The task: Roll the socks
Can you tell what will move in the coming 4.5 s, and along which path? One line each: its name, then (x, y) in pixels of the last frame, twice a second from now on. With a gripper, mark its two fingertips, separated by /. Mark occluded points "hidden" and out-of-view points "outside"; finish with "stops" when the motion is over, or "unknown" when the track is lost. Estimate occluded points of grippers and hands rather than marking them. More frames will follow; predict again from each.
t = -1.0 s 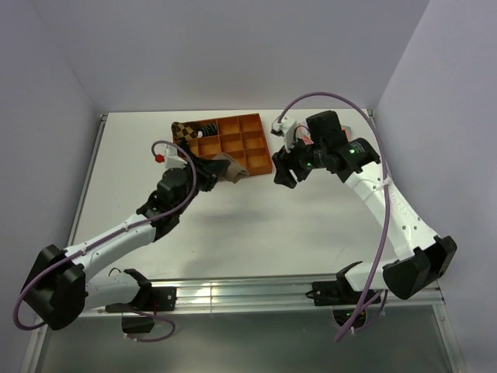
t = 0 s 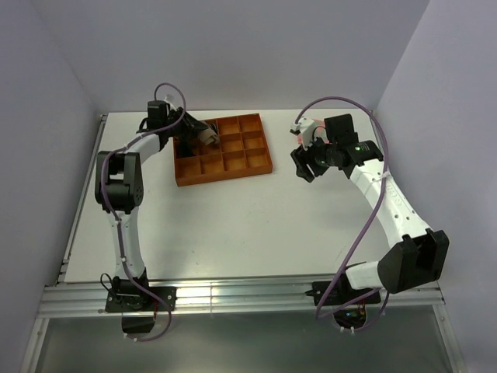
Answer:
tan rolled sock: (207, 136) (211, 144) (213, 146) hidden hidden hidden hidden (205, 147) (205, 147) hidden
robot's left gripper: (205, 131)/(208, 128) (209, 143)/(211, 139) (211, 143)/(214, 140) (208, 150)/(212, 148) (206, 151)/(213, 148) (200, 152)/(212, 148) (199, 151)/(213, 145) (198, 141)/(212, 135) (212, 147)/(230, 142) (223, 185)/(241, 188)
robot's right gripper: (298, 174)/(309, 162) (300, 173)/(311, 162) (300, 178)/(310, 167) (300, 182)/(311, 171) (303, 183)/(314, 172) (304, 183)/(315, 172) (304, 183)/(315, 172) (304, 183)/(314, 172) (304, 178)/(319, 165) (308, 184)/(329, 168)

